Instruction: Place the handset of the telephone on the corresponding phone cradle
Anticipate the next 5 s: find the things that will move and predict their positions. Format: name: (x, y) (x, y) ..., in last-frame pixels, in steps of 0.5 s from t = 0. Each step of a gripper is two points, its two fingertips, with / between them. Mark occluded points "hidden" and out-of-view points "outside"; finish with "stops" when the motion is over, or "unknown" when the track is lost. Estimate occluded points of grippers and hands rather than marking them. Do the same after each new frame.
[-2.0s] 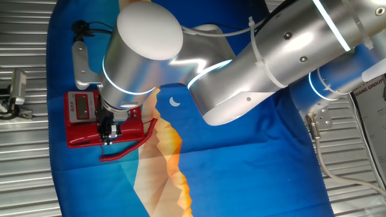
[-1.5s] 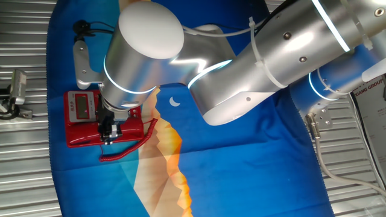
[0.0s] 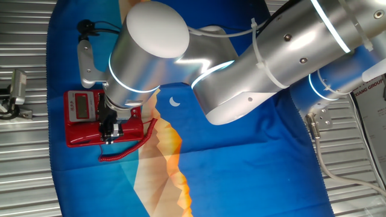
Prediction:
gripper: (104, 135)/(101, 120) (104, 135)/(101, 120) (104, 135)/(101, 120) (104, 136)/(101, 118) (104, 136)/(101, 117) (105, 136)/(101, 116) (106, 138)/(100, 114) (106, 139)/(100, 113) (107, 142)/(99, 109) stops

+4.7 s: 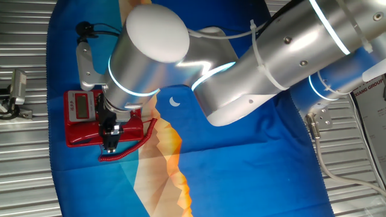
gripper: (105, 144)/(100, 110) (106, 142)/(100, 109) (105, 141)/(100, 113) (106, 143)/(101, 110) (104, 141)/(100, 114) (104, 141)/(100, 114) (104, 141)/(100, 114) (104, 141)/(99, 115) (103, 140)/(100, 116) (103, 138)/(100, 119) (102, 136)/(100, 121)

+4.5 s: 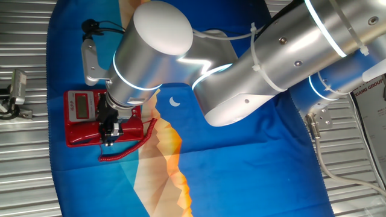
gripper: (103, 138)/(100, 119) (102, 136)/(100, 121) (102, 136)/(100, 122) (102, 136)/(101, 121) (101, 136)/(100, 122) (101, 136)/(100, 122) (101, 136)/(100, 122) (101, 137)/(100, 122) (102, 138)/(100, 120) (102, 141)/(100, 116) (103, 144)/(101, 111)

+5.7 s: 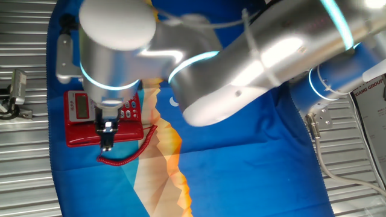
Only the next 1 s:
gripper: (105, 142)/(104, 108) (112, 138)/(111, 104) (112, 135)/(110, 108)

